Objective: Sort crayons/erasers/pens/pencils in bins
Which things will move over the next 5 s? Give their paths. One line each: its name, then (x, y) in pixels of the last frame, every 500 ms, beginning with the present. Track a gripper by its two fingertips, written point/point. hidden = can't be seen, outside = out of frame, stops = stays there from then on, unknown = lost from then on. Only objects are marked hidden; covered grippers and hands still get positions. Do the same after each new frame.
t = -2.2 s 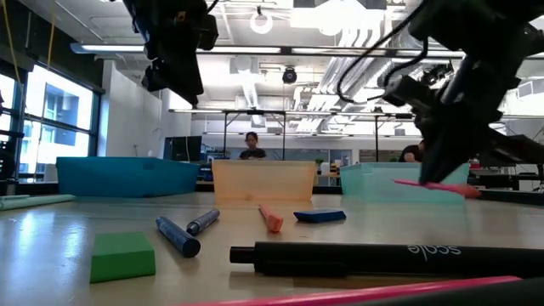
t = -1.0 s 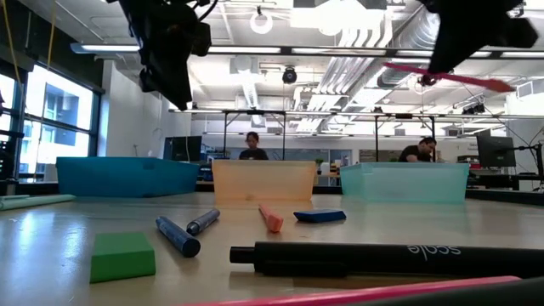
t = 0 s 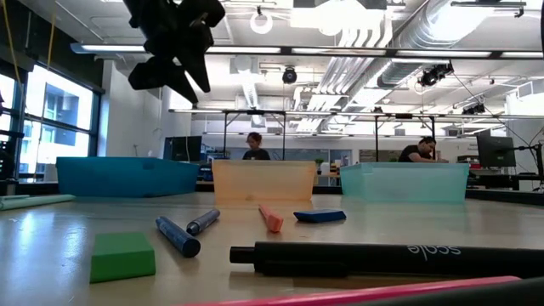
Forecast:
robot's left gripper: (197, 102)/(207, 93) (196, 97)/(207, 87) (196, 96)/(207, 86) (196, 96)/(206, 86) (197, 97)/(206, 88) (181, 108)/(189, 100) (162, 117)/(166, 109) (193, 100)/(189, 89) (239, 63)/(226, 48) (249, 86)/(227, 77) (231, 151)/(195, 153)
robot's right gripper: outside outside outside outside outside outside (491, 59)/(500, 68) (424, 80)/(434, 86) (409, 98)/(418, 102) (409, 107)/(419, 109) (410, 106)/(421, 108)

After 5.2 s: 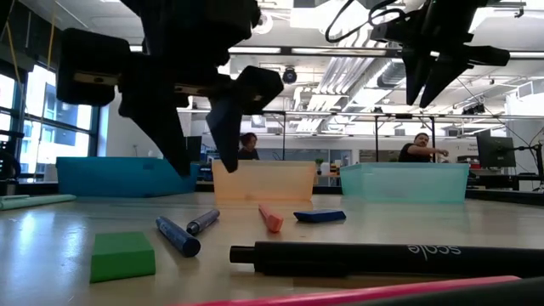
dark blue crayon: (203, 222) (203, 222) (203, 222) (206, 222) (209, 222) (221, 220) (205, 207) (203, 133) (227, 55) (207, 77) (175, 118)
robot's left gripper: (231, 172)/(191, 176) (231, 216)/(187, 226) (221, 230)/(186, 236) (205, 237)/(186, 240) (197, 237)/(185, 239) (189, 238)/(187, 238) (181, 213)/(179, 213) (184, 150)/(182, 150) (222, 50)/(222, 49) (197, 83)/(197, 83) (164, 125)/(164, 125)
robot's right gripper: (410, 106)/(420, 108) (408, 105)/(418, 108) (406, 105)/(417, 107) (403, 104)/(413, 107) (403, 104)/(413, 106) (403, 104)/(413, 106) (404, 104)/(414, 107) (400, 103)/(410, 106) (398, 102)/(408, 105) (395, 101)/(405, 104) (390, 107)/(399, 110)

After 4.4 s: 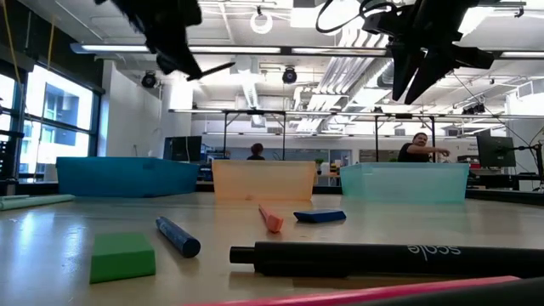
dark blue crayon: (211, 71) (179, 113) (150, 144) hidden hidden hidden hidden hidden hidden hidden hidden
robot's left gripper: (200, 77)/(200, 77) (167, 122)/(167, 122) (142, 147)/(143, 146) (133, 163)/(134, 163) (129, 177)/(130, 177) (133, 174)/(141, 173) (155, 134)/(165, 133) (157, 102)/(164, 97) (138, 116)/(143, 109) (122, 116)/(123, 109) (111, 115)/(109, 108)
robot's right gripper: (395, 101)/(405, 104) (391, 106)/(400, 108) (385, 117)/(393, 118) (367, 118)/(373, 120) (360, 116)/(366, 118) (354, 113)/(359, 116) (340, 104)/(345, 107) (316, 76)/(320, 81) (314, 36)/(317, 43) (324, 48)/(323, 55) (324, 77)/(315, 87)

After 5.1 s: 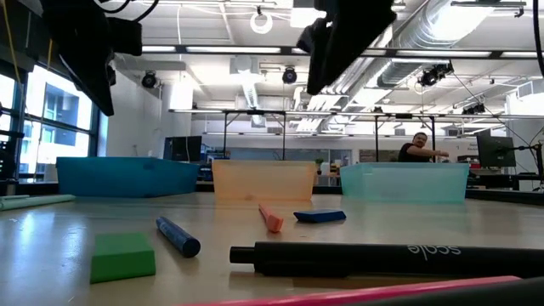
blue eraser: (320, 216) (320, 216) (320, 216) (320, 216) (320, 217) (320, 217) (330, 217) (330, 216) (326, 201) (321, 165) (316, 121)
robot's right gripper: (327, 85)/(314, 94) (334, 143)/(312, 145) (331, 191)/(307, 188) (336, 227)/(311, 220) (336, 229)/(324, 227) (336, 229)/(327, 228) (336, 217)/(329, 216) (330, 214)/(325, 213) (325, 206)/(321, 206) (318, 164)/(316, 164) (315, 120)/(315, 120)

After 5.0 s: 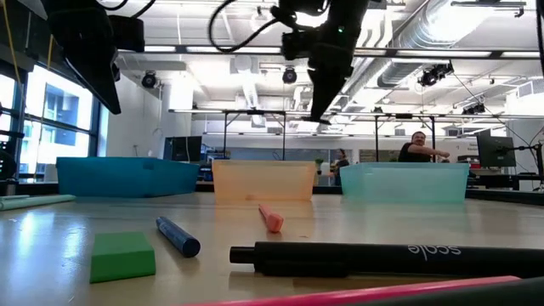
blue eraser: (316, 121) (376, 134) hidden hidden hidden hidden hidden hidden hidden hidden hidden
mint green pen: (33, 201) (33, 201) (33, 201) (33, 201) (33, 201) (33, 201) (33, 201) (33, 201) (33, 201) (35, 201) (55, 195)
robot's left gripper: (118, 113)/(116, 108) (135, 106)/(138, 98) (143, 105)/(152, 95) (132, 125)/(145, 117) (91, 139)/(107, 133) (55, 139)/(78, 134) (21, 157)/(51, 157) (5, 182)/(40, 183) outside/(29, 209) (0, 215)/(20, 216) (15, 213)/(18, 213)
robot's right gripper: (315, 120)/(315, 120) (373, 134)/(374, 134) (393, 166)/(395, 166) (393, 181)/(395, 181) (389, 177)/(394, 178) (367, 148)/(373, 149) (364, 142)/(370, 144) stops

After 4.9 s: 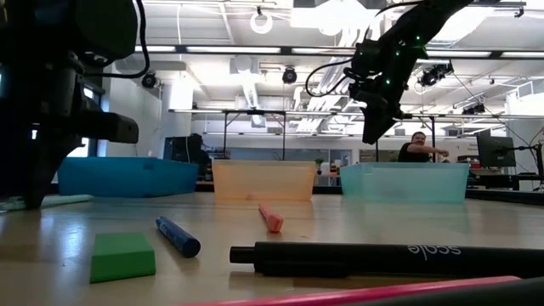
mint green pen: (43, 202) (100, 167) (205, 131) (245, 116) (254, 127) (255, 145) hidden hidden hidden hidden hidden
robot's left gripper: (13, 215)/(15, 215) (86, 171)/(88, 171) (202, 136)/(204, 135) (245, 114)/(245, 113) (255, 132)/(255, 131) (248, 157)/(249, 157) (244, 160)/(245, 160) (240, 161)/(248, 157) (237, 109)/(244, 102) (191, 106)/(197, 99) (159, 102)/(159, 94)
robot's right gripper: (364, 142)/(369, 143) (364, 142)/(369, 143) (367, 136)/(372, 138) (365, 129)/(371, 132) (352, 123)/(360, 127) (348, 121)/(357, 126) (348, 122)/(357, 126) (348, 121)/(356, 126) (336, 109)/(342, 115) (310, 68)/(319, 79) (292, 26)/(306, 40)

